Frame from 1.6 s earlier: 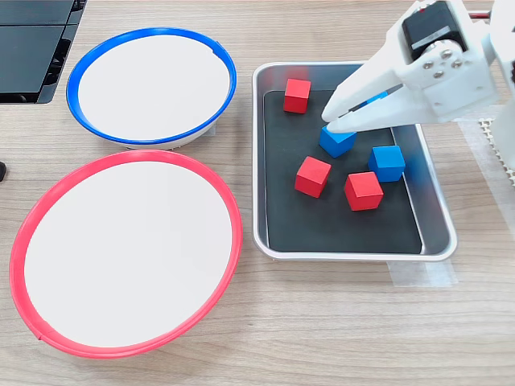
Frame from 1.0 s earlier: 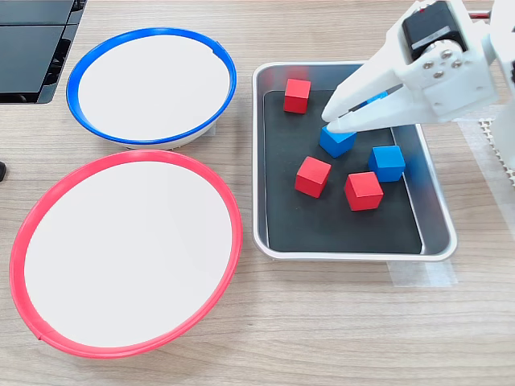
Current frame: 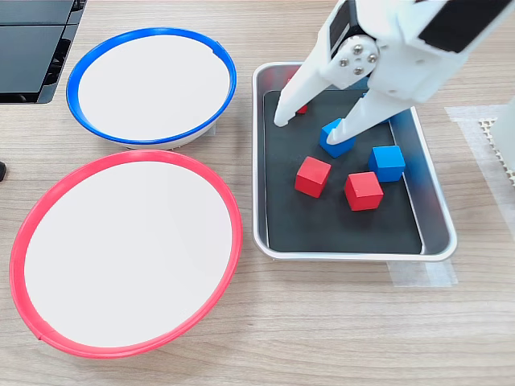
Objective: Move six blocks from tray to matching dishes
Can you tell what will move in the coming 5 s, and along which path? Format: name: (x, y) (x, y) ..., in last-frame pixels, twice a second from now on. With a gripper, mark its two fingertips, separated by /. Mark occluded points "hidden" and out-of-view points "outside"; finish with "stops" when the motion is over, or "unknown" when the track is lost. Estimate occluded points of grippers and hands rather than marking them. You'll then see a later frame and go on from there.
red cube: (312, 177) (294, 157) (275, 138) (97, 242) (123, 247) (123, 247) (123, 247) (123, 247) (123, 244) stops
red cube: (364, 191) (364, 192) (364, 193) (364, 193) (364, 193) (364, 193) (373, 190) (169, 178) (126, 265) (124, 281) (124, 281)
gripper: (321, 136)/(292, 125) (334, 176)/(308, 170) (277, 143)/(275, 143) (151, 233)/(113, 230) (370, 143)/(364, 144) (383, 167)/(359, 176) (375, 187)/(369, 190) (193, 174)/(191, 174) (208, 175)/(197, 175) (405, 126)/(393, 130) (402, 116)/(385, 126)

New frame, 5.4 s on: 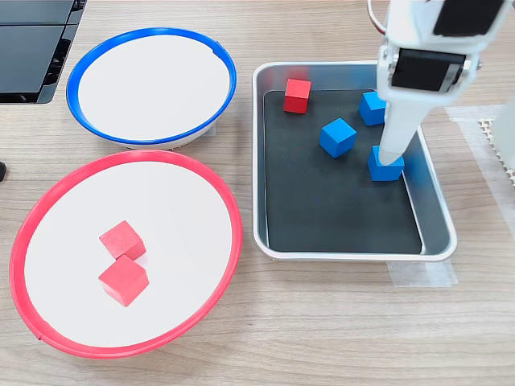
blue cube: (386, 162) (385, 157) (336, 121) (159, 73) (165, 90) stops
blue cube: (337, 138) (337, 138) (337, 138) (337, 138) (337, 138) (337, 138) (336, 129) (279, 104) (140, 110) stops
gripper: (384, 126)/(380, 144) (384, 149)/(383, 166) (350, 99)/(348, 100) (159, 82)/(143, 79) (284, 73)/(283, 73) (348, 124)/(326, 129) (350, 137)/(336, 143) (232, 56)/(230, 56) (228, 63)/(220, 61) (387, 69)/(375, 74) (377, 68)/(374, 85)

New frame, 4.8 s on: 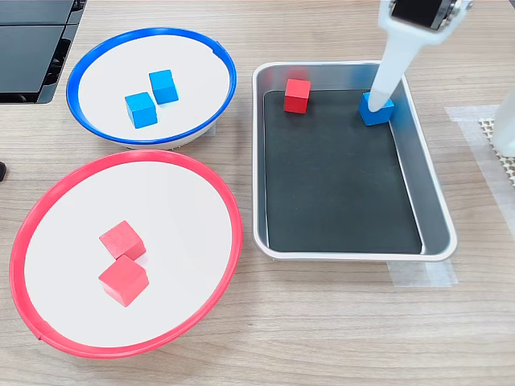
red cube: (297, 96) (297, 96) (297, 96) (297, 96) (297, 96) (297, 96) (297, 96) (296, 96) (295, 96) (275, 119) (179, 234)
blue cube: (376, 108) (376, 108) (376, 108) (355, 102) (243, 80) (163, 94) (163, 113) stops
gripper: (384, 72)/(372, 91) (371, 69)/(369, 85) (369, 81)/(367, 99) (364, 93)/(364, 96) (213, 59)/(211, 59) (201, 67)/(183, 64) (330, 77)/(315, 77) (319, 92)/(299, 90) (308, 96)/(296, 95) (273, 88)/(271, 88) (199, 193)/(171, 200)

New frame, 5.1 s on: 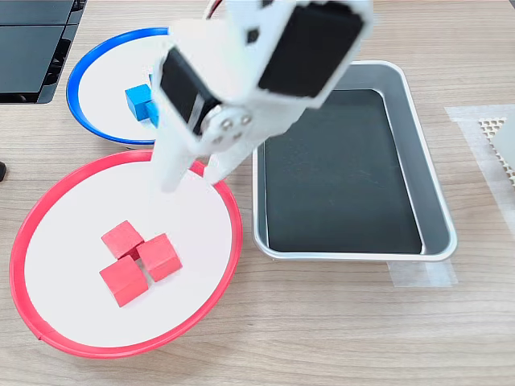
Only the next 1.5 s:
gripper: (209, 174)/(191, 177) (308, 62)/(308, 62) (341, 96)/(341, 95) (345, 102)/(345, 102)

